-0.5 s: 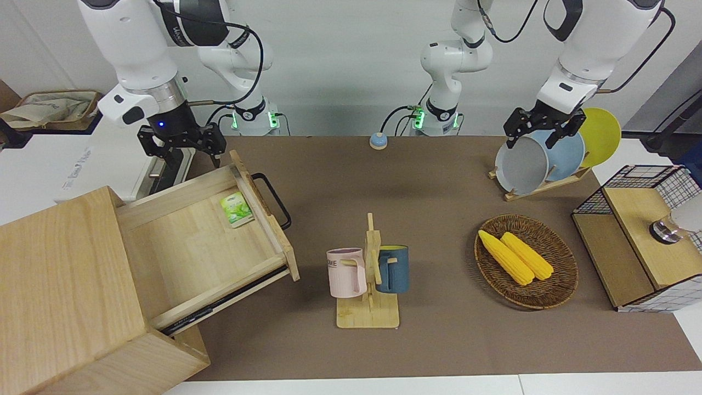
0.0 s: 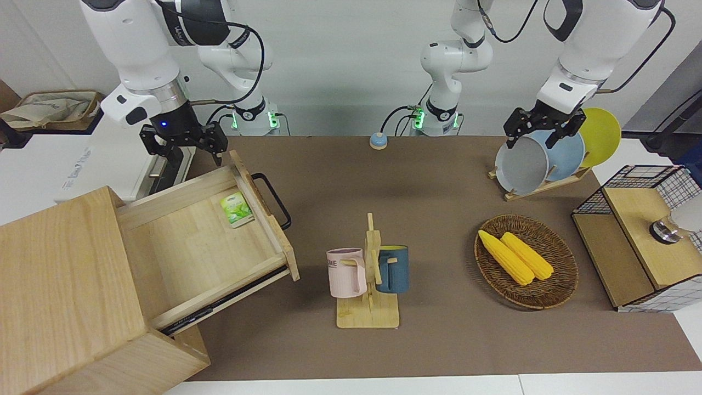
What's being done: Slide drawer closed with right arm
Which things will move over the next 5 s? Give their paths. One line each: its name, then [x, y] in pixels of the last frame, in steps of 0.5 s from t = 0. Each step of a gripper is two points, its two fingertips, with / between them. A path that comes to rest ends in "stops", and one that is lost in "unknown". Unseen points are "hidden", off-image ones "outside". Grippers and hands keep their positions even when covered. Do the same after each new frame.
wooden drawer with black handle: [202, 244] [202, 244] [202, 244] [202, 244] [202, 244] [202, 244] [202, 244] [202, 244] [202, 244] [200, 245] [187, 251]
small green packet: [236, 208] [236, 208] [236, 208] [236, 208] [236, 208] [236, 208] [236, 208] [236, 208] [236, 208] [234, 210] [220, 216]
robot's right gripper: [178, 164]/[218, 163] [184, 160]/[212, 159] [197, 160]/[197, 160] [189, 146]/[189, 146] [228, 136]/[228, 136] [284, 135]/[285, 135] [299, 161]/[299, 161] [317, 186]/[317, 186] [304, 200]/[304, 201] [293, 218]/[293, 218] [278, 227]/[278, 227]

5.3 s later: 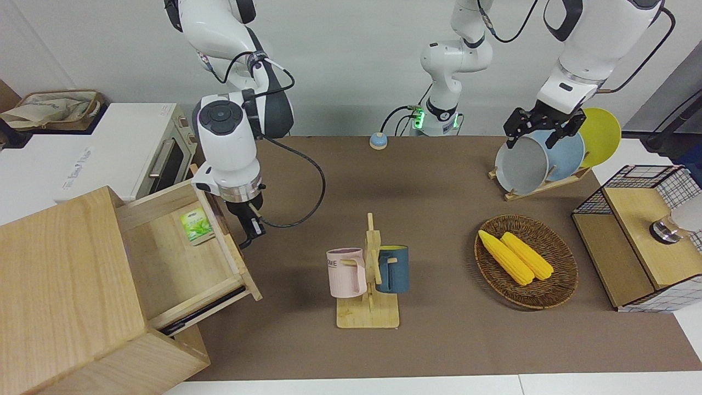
wooden drawer with black handle: [165, 261] [134, 276] [107, 288] [89, 297] [84, 299] stops
small green packet: [197, 226] [165, 240] hidden hidden hidden hidden hidden hidden hidden hidden hidden
robot's right gripper: [252, 236]/[252, 237] [225, 250]/[225, 251] [201, 263]/[201, 263] [185, 271]/[185, 272] [183, 273]/[183, 273] [185, 273]/[185, 274] [234, 257]/[234, 257] [251, 218]/[251, 218] [238, 176]/[239, 176] [224, 161]/[226, 161] [209, 162]/[234, 160]

